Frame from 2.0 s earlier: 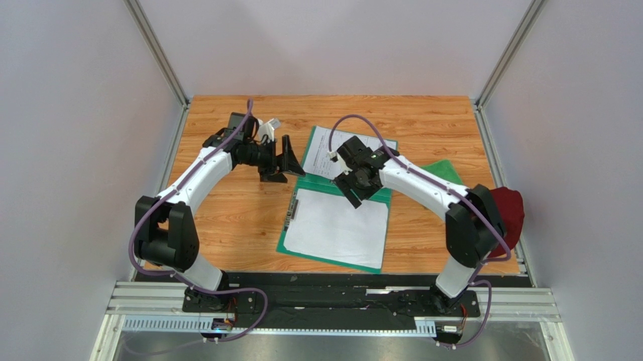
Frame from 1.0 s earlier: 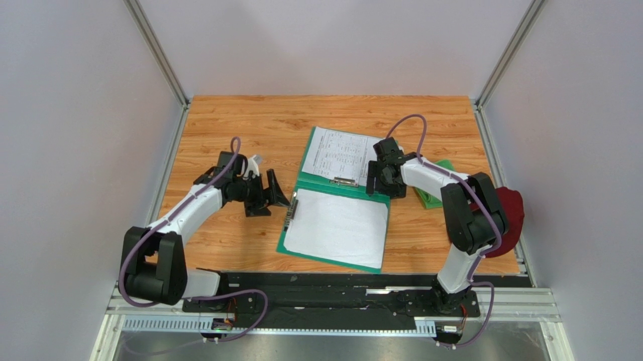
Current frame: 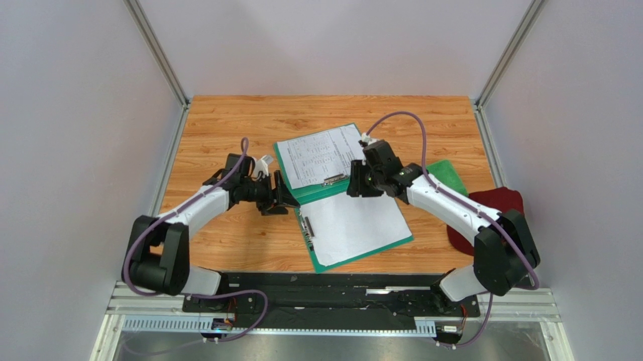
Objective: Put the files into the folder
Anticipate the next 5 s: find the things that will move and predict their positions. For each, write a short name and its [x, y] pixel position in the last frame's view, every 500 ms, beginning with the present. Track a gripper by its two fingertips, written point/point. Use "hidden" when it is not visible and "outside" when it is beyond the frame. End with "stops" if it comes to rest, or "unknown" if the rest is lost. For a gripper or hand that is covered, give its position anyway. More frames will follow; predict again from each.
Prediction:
robot's left gripper: [288, 211]/[299, 205] [293, 207]/[303, 200] [293, 205]/[303, 198] [293, 202]/[304, 195] [299, 205]/[308, 197] [303, 218]/[312, 210] [284, 183]/[295, 173] [293, 213]/[303, 200] [295, 220]/[305, 209] [287, 194]/[299, 185] [299, 203]/[306, 198]
robot's right gripper: [349, 191]/[360, 191] [338, 228]/[338, 228] [331, 224]/[331, 224] [330, 223]/[330, 223] [330, 224]/[330, 224] [326, 223]/[326, 223] [326, 223]/[326, 223] [326, 223]/[326, 223] [326, 223]/[326, 223] [316, 217]/[327, 218] [311, 215]/[322, 217]

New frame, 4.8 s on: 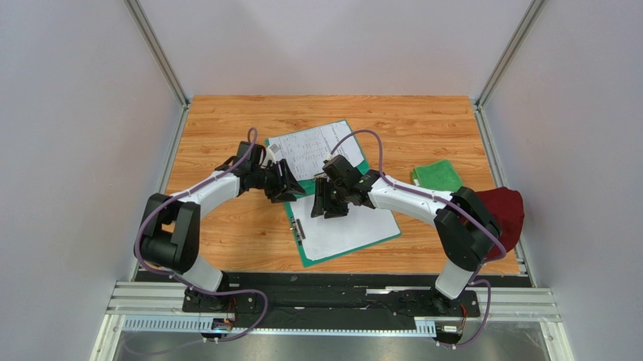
robot's left gripper: [296, 199]/[305, 193] [300, 206]/[303, 204] [301, 209]/[301, 209] [301, 209]/[301, 209] [302, 209]/[302, 209] [302, 209]/[302, 209] [301, 209]/[301, 209] [298, 208]/[302, 206] [282, 199]/[286, 197] [290, 218]/[292, 217] [292, 218]/[293, 218]
robot's right gripper: [312, 215]/[324, 216] [296, 224]/[306, 227] [290, 231]/[297, 234] [288, 227]/[296, 232] [292, 226]/[296, 229] [295, 230]/[295, 230] [300, 237]/[300, 237] stops

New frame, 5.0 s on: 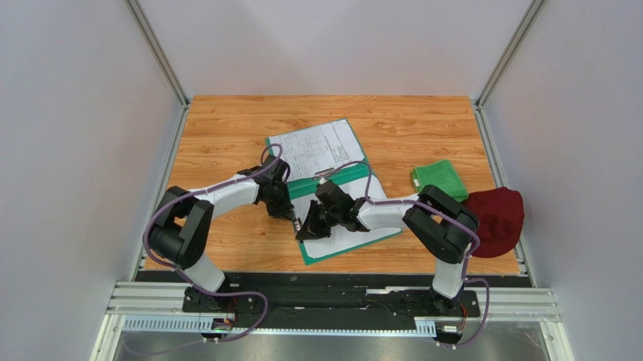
green folder with papers: [330, 190] [336, 190] [339, 188] [332, 186] [332, 186] [336, 186] [341, 186] [344, 186] stops
robot's left gripper: [293, 218]/[293, 218] [297, 216]/[297, 216] [298, 214]/[298, 214] [290, 216]/[294, 215] [292, 217]/[298, 216] [300, 218]/[301, 218] [306, 216]/[306, 216] [305, 213]/[305, 213] stops
robot's right gripper: [299, 237]/[299, 237] [302, 235]/[302, 235] [307, 234]/[307, 234] [307, 233]/[307, 233] [307, 233]/[307, 233] [307, 233]/[307, 233] [313, 232]/[313, 232] [315, 232]/[315, 232] [314, 232]/[314, 232] [318, 231]/[318, 231] [309, 229]/[309, 229]

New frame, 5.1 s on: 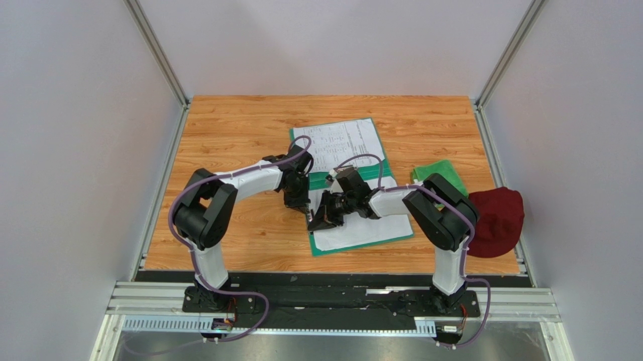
robot's left gripper: [304, 210]/[304, 210] [304, 210]/[304, 210] [302, 210]/[302, 210] [301, 211]/[301, 211] [301, 211]/[301, 211] [302, 210]/[302, 210] [302, 209]/[302, 209] [299, 209]/[299, 209] [289, 205]/[290, 205] [268, 196]/[281, 194] [281, 218]/[291, 215]
robot's right gripper: [310, 228]/[310, 228] [313, 229]/[313, 229] [310, 231]/[310, 231] [304, 230]/[305, 230] [309, 229]/[309, 229] [313, 229]/[313, 229] [310, 230]/[310, 230] [306, 228]/[306, 228] [309, 224]/[310, 224] [362, 191]/[384, 195] [371, 185]/[390, 190]

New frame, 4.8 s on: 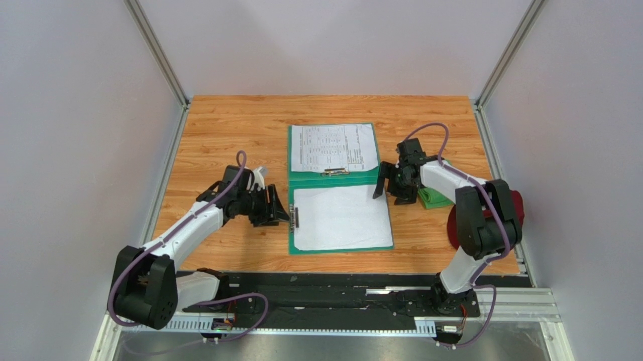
green folder with papers: [337, 189] [332, 189] [321, 190] [317, 187] [314, 176] [310, 173] [299, 173] [299, 173] [302, 173] [302, 174] [308, 174]
robot's left gripper: [279, 222]/[290, 219] [281, 217]/[291, 213] [281, 211]/[290, 208] [278, 215]/[293, 208] [277, 239]/[284, 217] [283, 224]/[285, 210] [276, 201]/[276, 201] stops
robot's right gripper: [375, 196]/[396, 202] [367, 184]/[378, 190] [359, 195]/[366, 202] [356, 204]/[356, 204] [342, 185]/[342, 185] [333, 188]/[333, 188] [327, 207]/[339, 210] [311, 225]/[326, 206] [308, 219]/[321, 202] [310, 226]/[323, 208] [301, 223]/[311, 209]

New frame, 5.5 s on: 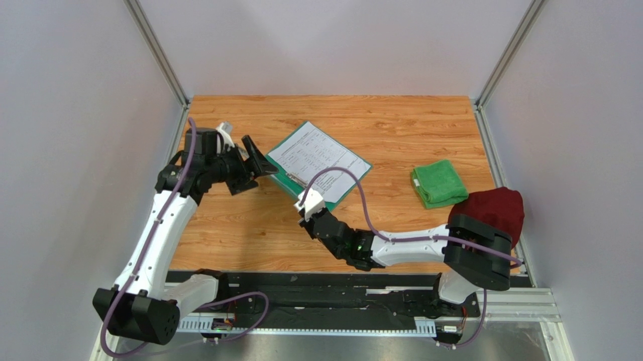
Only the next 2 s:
green folder with papers: [315, 170] [340, 157] [357, 170] stops
robot's right gripper: [305, 209]/[305, 209] [349, 179]/[349, 179] [366, 199]/[366, 199] [365, 191]/[378, 209] [388, 195]/[415, 203]

